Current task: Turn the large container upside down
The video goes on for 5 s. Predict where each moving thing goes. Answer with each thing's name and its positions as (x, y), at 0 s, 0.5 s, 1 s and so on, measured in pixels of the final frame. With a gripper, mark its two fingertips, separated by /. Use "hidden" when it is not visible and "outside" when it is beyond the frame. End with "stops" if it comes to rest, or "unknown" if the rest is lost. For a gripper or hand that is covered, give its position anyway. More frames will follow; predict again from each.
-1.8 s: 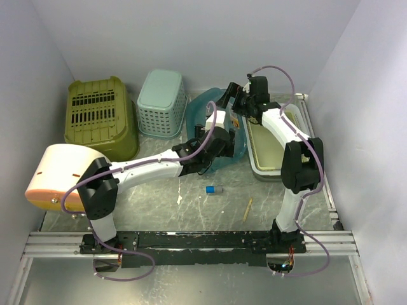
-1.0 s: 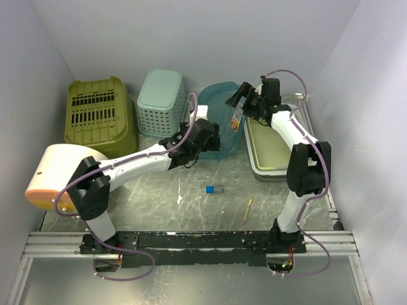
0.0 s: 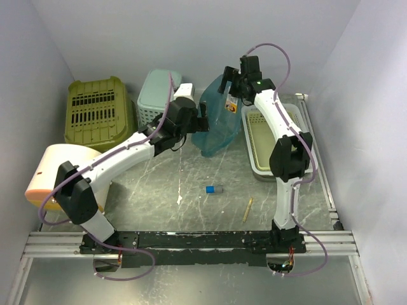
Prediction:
teal translucent tub: (218, 116) (222, 130) (219, 132) (216, 133) (213, 137) (212, 142) (214, 137) (217, 126) (216, 121) stops
pale yellow-green perforated basket: (275, 141) (275, 141) (275, 141) (275, 141) (275, 141) (275, 141) (275, 141) (275, 141) (276, 139) (259, 111) (201, 105)
robot's left gripper: (187, 120)/(208, 120) (201, 129)/(223, 134) (206, 131)/(226, 137) (202, 130)/(223, 136) (198, 130)/(218, 136) (198, 161)/(217, 170) (195, 175)/(213, 180) (203, 150)/(220, 153) (200, 131)/(218, 136) (177, 113)/(199, 119) (146, 81)/(172, 82)
robot's right gripper: (220, 92)/(239, 98) (218, 100)/(236, 103) (229, 105)/(235, 114) (233, 103)/(236, 113) (238, 100)/(246, 110) (242, 105)/(260, 112) (249, 126)/(264, 129) (251, 135)/(261, 136) (254, 141)/(255, 141) (260, 97)/(261, 97) (202, 105)/(202, 105)

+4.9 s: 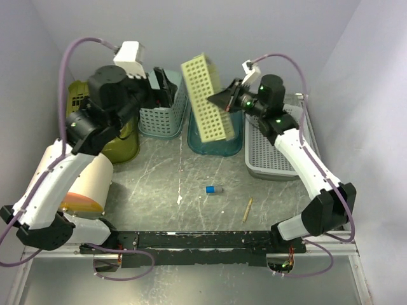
pale yellow-green perforated basket: (207, 98) (156, 152) (165, 167) (173, 175) (166, 182) (163, 185) stops
white perforated basket: (278, 138) (278, 138) (278, 138) (278, 138) (278, 138) (278, 138) (278, 138) (278, 138) (280, 138) (266, 125) (254, 104)
robot's left gripper: (150, 85)/(176, 86) (146, 82)/(172, 82) (150, 87)/(176, 87) (155, 95)/(180, 95) (159, 99)/(184, 100) (166, 102)/(190, 104) (165, 99)/(188, 100) (178, 124)/(198, 126) (199, 150)/(218, 155) (205, 150)/(223, 156) (199, 131)/(217, 138)
robot's right gripper: (209, 99)/(209, 99) (166, 141)/(166, 142) (172, 152)/(172, 153) (182, 162)/(182, 163) (184, 168)/(184, 171) (178, 164)/(190, 171) (204, 143)/(224, 144) (248, 130)/(264, 134) (247, 132)/(251, 133) (262, 112)/(263, 113) (259, 80)/(260, 80)

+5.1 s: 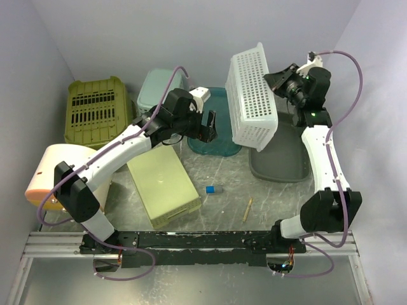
white perforated basket: (252, 98) (257, 102) (264, 113) (272, 127) (273, 128) (276, 125) (275, 124) (276, 119) stops
large dark grey tub: (279, 146) (279, 146) (279, 146) (279, 146) (279, 146) (279, 146) (279, 146) (280, 143) (269, 143) (260, 154) (258, 159)
robot's left gripper: (199, 129)/(217, 136) (199, 130)/(217, 137) (201, 133)/(219, 140) (213, 138)/(230, 146) (202, 148)/(221, 155) (184, 156)/(204, 160) (185, 157)/(204, 162) (189, 154)/(208, 159) (193, 152)/(212, 158) (184, 150)/(203, 153) (208, 167)/(226, 171)
robot's right gripper: (266, 76)/(267, 77) (281, 83)/(281, 84) (292, 96)/(293, 108) (302, 103)/(314, 120) (243, 100)/(264, 107) (237, 151)/(257, 154) (247, 159)/(259, 162) (253, 147)/(254, 147) (245, 139)/(245, 140) (232, 141)/(233, 141) (272, 137)/(274, 139)

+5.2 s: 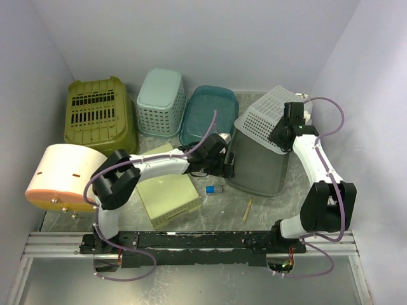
white perforated basket: (273, 119) (284, 118) (292, 117) (283, 123) (280, 126) stops
large dark grey tub: (258, 159) (262, 165) (260, 167) (238, 153) (224, 144) (229, 140) (229, 139) (234, 141) (247, 147) (255, 145) (262, 150)
yellow pencil: (247, 210) (244, 213) (238, 217) stops
robot's left gripper: (217, 172)/(234, 176) (232, 174)/(232, 174) (226, 160)/(226, 160) (202, 149)/(202, 150) (189, 138)/(190, 138) (194, 139)/(195, 139) (197, 138)/(198, 138) (198, 141)/(198, 141) (209, 146)/(215, 151) (213, 139)/(226, 148) (218, 139)/(231, 146)
robot's right gripper: (272, 140)/(278, 144) (276, 143)/(283, 148) (273, 142)/(279, 147) (263, 137)/(272, 143) (253, 114)/(264, 123) (223, 98)/(235, 112) (209, 102)/(216, 110) (218, 113)/(219, 114) (239, 127)/(239, 128) (251, 138)/(251, 138) (259, 151)/(259, 151)

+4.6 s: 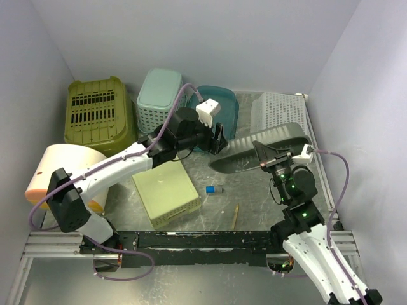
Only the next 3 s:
large dark grey tub: (259, 148) (263, 151) (267, 157) (268, 170) (266, 183) stops
small blue and grey cylinder: (214, 189) (214, 189) (214, 189) (213, 191) (210, 195) (209, 199) (209, 199)
yellow pencil: (235, 217) (235, 217) (235, 217) (236, 217) (236, 220) (231, 226) (231, 226)
robot's left gripper: (214, 135)/(228, 143) (220, 142)/(233, 149) (228, 162)/(240, 168) (229, 165)/(241, 171) (230, 169)/(241, 176) (220, 159)/(233, 167) (176, 133)/(197, 139)
robot's right gripper: (255, 142)/(256, 142) (263, 152)/(263, 153) (268, 168)/(271, 179) (272, 165)/(277, 184) (273, 161)/(278, 183) (257, 148)/(270, 166) (257, 118)/(277, 131)

